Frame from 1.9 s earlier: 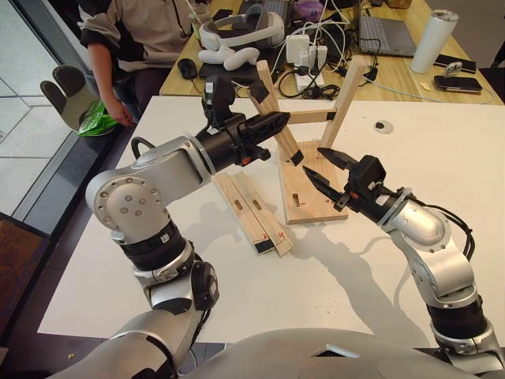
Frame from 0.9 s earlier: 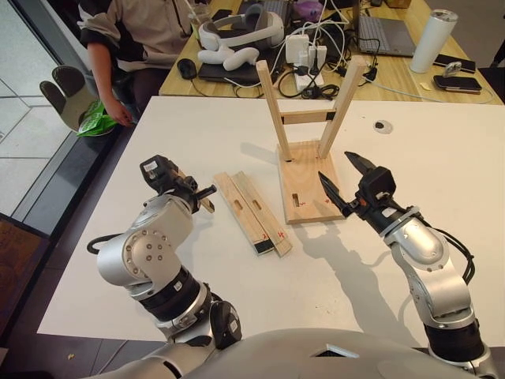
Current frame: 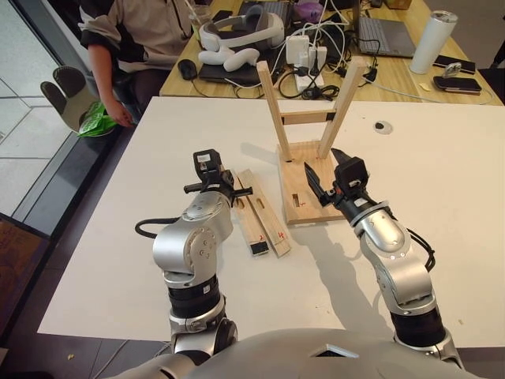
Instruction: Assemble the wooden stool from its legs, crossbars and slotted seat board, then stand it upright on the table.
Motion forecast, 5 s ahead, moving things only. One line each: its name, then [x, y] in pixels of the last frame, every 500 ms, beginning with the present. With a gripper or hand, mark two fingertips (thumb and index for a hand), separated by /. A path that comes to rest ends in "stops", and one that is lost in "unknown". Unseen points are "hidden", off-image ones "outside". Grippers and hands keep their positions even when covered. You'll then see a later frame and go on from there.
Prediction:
short wooden crossbar with black ends: [223, 180] [212, 185] [206, 183] [215, 177] [215, 179] [219, 179] [233, 175] [230, 182] [226, 174] stops
wooden leg marked 3 with black tip: [245, 212] [236, 214] [235, 215] [235, 215] [235, 215] [236, 213] [245, 201] [240, 206] [234, 203] stops
left gripper: [217, 173]/[228, 171] [204, 178]/[214, 175] [197, 178]/[208, 175] [205, 170]/[215, 168] [206, 175]/[217, 173] [212, 174]/[222, 172] [226, 166]/[237, 164] [228, 171]/[239, 171] [218, 157]/[235, 156] [192, 108]/[218, 107] [192, 82]/[220, 81]
right gripper: [305, 162]/[331, 148] [306, 162]/[333, 149] [307, 162]/[333, 149] [306, 163]/[333, 150] [308, 162]/[335, 149] [311, 161]/[338, 149] [312, 160]/[339, 148] [312, 157]/[339, 145] [312, 157]/[339, 145] [312, 154]/[339, 145] [328, 152]/[358, 148]

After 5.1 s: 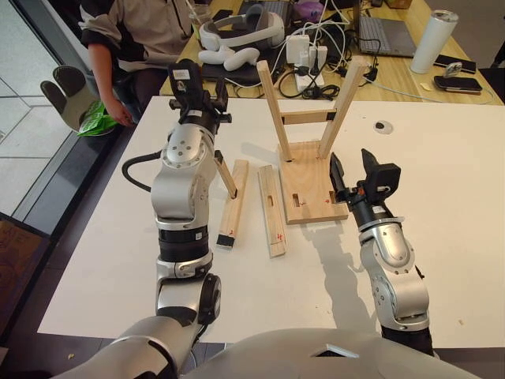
short wooden crossbar with black ends: [226, 174] [226, 174] [227, 175] [228, 177] [231, 177] [253, 185] [275, 193] [273, 192] [270, 191] [263, 192] [223, 154]
wooden leg marked 3 with black tip: [234, 203] [234, 203] [235, 203] [236, 204] [236, 203] [241, 203] [246, 203] [244, 202] [241, 201] [234, 197] [189, 154]
left gripper: [193, 78]/[222, 77] [194, 72]/[222, 71] [203, 87]/[230, 87] [217, 123]/[242, 122] [212, 112]/[238, 110] [221, 129]/[247, 130] [229, 146]/[256, 149] [233, 160]/[258, 164] [236, 169]/[256, 174] [235, 169]/[248, 173] [185, 123]/[200, 125]
right gripper: [332, 152]/[362, 148] [338, 159]/[368, 158] [343, 165]/[372, 164] [345, 167]/[373, 166] [345, 167]/[374, 168] [349, 168]/[377, 168] [352, 168]/[380, 169] [351, 170]/[379, 171] [349, 171]/[377, 173] stops

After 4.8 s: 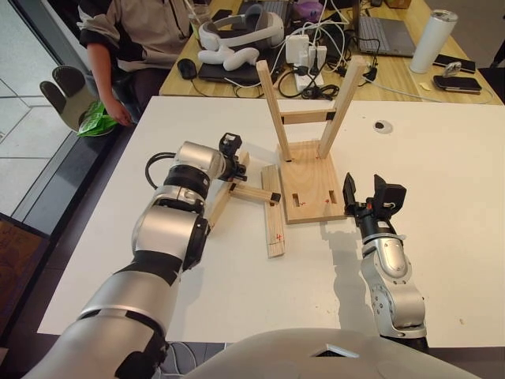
short wooden crossbar with black ends: [256, 193] [173, 96] [175, 207] [187, 237] [186, 236] [186, 236] [170, 212] [106, 108] [117, 84] [131, 82] [146, 80]
wooden leg marked 3 with black tip: [226, 193] [133, 96] [175, 0] [181, 4] [188, 43] [202, 112] [250, 214] stops
left gripper: [232, 166]/[245, 170] [114, 60]/[133, 57] outside outside [146, 0]/[170, 0] [175, 73]/[194, 66] [230, 181]/[249, 172] stops
right gripper: [348, 172]/[375, 174] [346, 172]/[373, 174] [314, 130]/[346, 118] [322, 122]/[354, 109] [335, 165]/[365, 159] [352, 176]/[383, 174] [361, 182]/[387, 185] stops
hand on the left: [131, 117]/[132, 125] [131, 117]/[130, 125] outside outside outside [144, 189]/[150, 205] [157, 217]/[165, 230] [102, 120]/[111, 126] [112, 84]/[120, 89] [129, 93]/[140, 99] [155, 110]/[167, 115]
hand on the right: outside outside outside outside outside outside outside outside [125, 77]/[131, 87] [133, 63]/[140, 66] [148, 62]/[157, 62]

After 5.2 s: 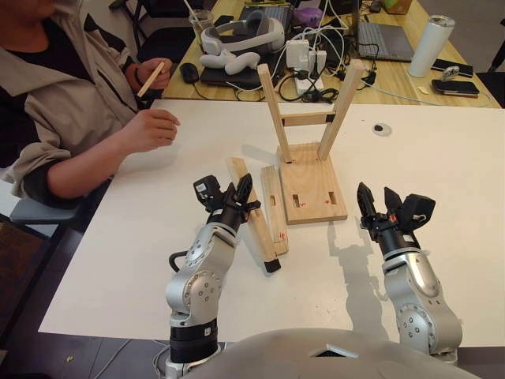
short wooden crossbar with black ends: [151, 79] [126, 89] [129, 76] [101, 169] [97, 207] [175, 201] [191, 200] [194, 189] [198, 184] [199, 188] [200, 192]
wooden leg marked 3 with black tip: [254, 214] [255, 211] [249, 219] [256, 220] [226, 217] [215, 216] stops
left gripper: [232, 182]/[249, 174] [234, 178]/[251, 171] [225, 170]/[238, 166] [207, 156]/[234, 154] [214, 147]/[238, 141] [217, 155]/[239, 149] stops
hand on the left: [167, 119]/[180, 123] [120, 89]/[129, 87] [113, 81]/[134, 81] [88, 168]/[113, 172] [83, 201]/[117, 193] [170, 179]/[180, 194] [187, 201]/[201, 198] [190, 184]/[204, 176] [190, 170]/[200, 171] [182, 179]/[188, 189] [174, 188]/[176, 208]
hand on the right: [156, 66]/[166, 65] [131, 85]/[140, 99] [137, 66]/[144, 70] [226, 171]/[250, 166] [215, 172]/[230, 174] [207, 174]/[226, 178] [207, 175]/[226, 180] [206, 175]/[225, 181] [176, 153]/[191, 162] [126, 116]/[135, 130] [76, 79]/[79, 99]

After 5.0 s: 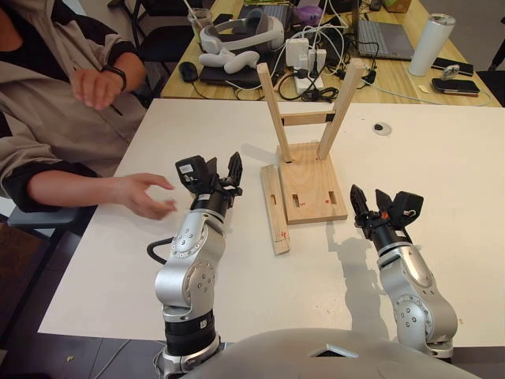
short wooden crossbar with black ends: [200, 192] [197, 190] [193, 188] [193, 187] [205, 189] [246, 205] [246, 205] [246, 205] [233, 171] [201, 87] [205, 32]
wooden leg marked 3 with black tip: [211, 216] [209, 216] [207, 216] [206, 216] [208, 216] [216, 212] [216, 212] [216, 212] [202, 183] [166, 109] [162, 56]
left gripper: [216, 157]/[238, 152] [200, 161]/[227, 153] [185, 164]/[216, 154] [186, 168]/[217, 158] [210, 170]/[237, 162] [225, 162]/[254, 156] [210, 171]/[235, 177] [214, 177]/[235, 182] [194, 149]/[210, 151] [142, 74]/[161, 71] [127, 13]/[148, 6]
right gripper: [353, 184]/[376, 189] [355, 185]/[378, 191] [357, 187]/[380, 193] [358, 187]/[381, 194] [356, 186]/[379, 193] [353, 186]/[376, 193] [352, 187]/[375, 193] [352, 187]/[375, 194] [348, 187]/[371, 193] [339, 186]/[362, 188] [320, 180]/[344, 176]
hand on the left: [174, 188]/[176, 208] [168, 151]/[170, 165] [163, 114]/[164, 123] [159, 92]/[159, 98] [158, 93]/[154, 100] [152, 96]/[149, 104] [152, 95]/[149, 103] [151, 95]/[149, 103] [152, 95]/[149, 102] [152, 94]/[150, 102] [156, 93]/[155, 101]
hand on the right: [76, 79]/[79, 99] [111, 73]/[113, 90] [146, 67]/[146, 81] [172, 56]/[171, 69] [182, 42]/[180, 54] [181, 39]/[178, 51] stops

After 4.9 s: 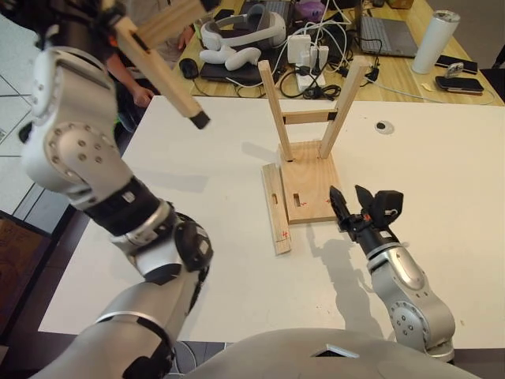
short wooden crossbar with black ends: [175, 20] [322, 80] [315, 114] [288, 132] [286, 148] [292, 151] [293, 155] [290, 157] [288, 159] [290, 165] [294, 173]
wooden leg marked 3 with black tip: [137, 51] [261, 79] [260, 94] [243, 138] [246, 159] [251, 160] [253, 160] [250, 158] [247, 156] [248, 159] [251, 165]
wooden leg marked 4: [276, 208] [276, 208] [276, 208] [276, 208] [276, 208] [276, 208] [272, 207] [263, 206] [253, 206] stops
slotted seat board with two legs: [311, 155] [311, 155] [311, 155] [311, 155] [311, 155] [311, 155] [308, 154] [301, 153] [293, 151] stops
left gripper: [101, 14]/[122, 7] [229, 6]/[252, 0] [234, 57]/[254, 54] [211, 110]/[226, 105] [213, 134]/[228, 129] [220, 134]/[235, 130] [224, 135]/[239, 131] [224, 132]/[240, 129] [225, 130]/[241, 127] [210, 94]/[234, 91] [184, 35]/[221, 33]
right gripper: [331, 186]/[355, 185] [277, 157]/[299, 141] [310, 154]/[333, 137] [327, 198]/[348, 183] [357, 190]/[382, 195] [345, 197]/[371, 204] [340, 189]/[369, 195] [359, 165]/[390, 172] [377, 142]/[410, 149] [380, 133]/[414, 140] [374, 133]/[408, 139]
hand on the left: [153, 94]/[151, 102] [170, 88]/[170, 96] outside outside outside outside outside outside outside outside outside

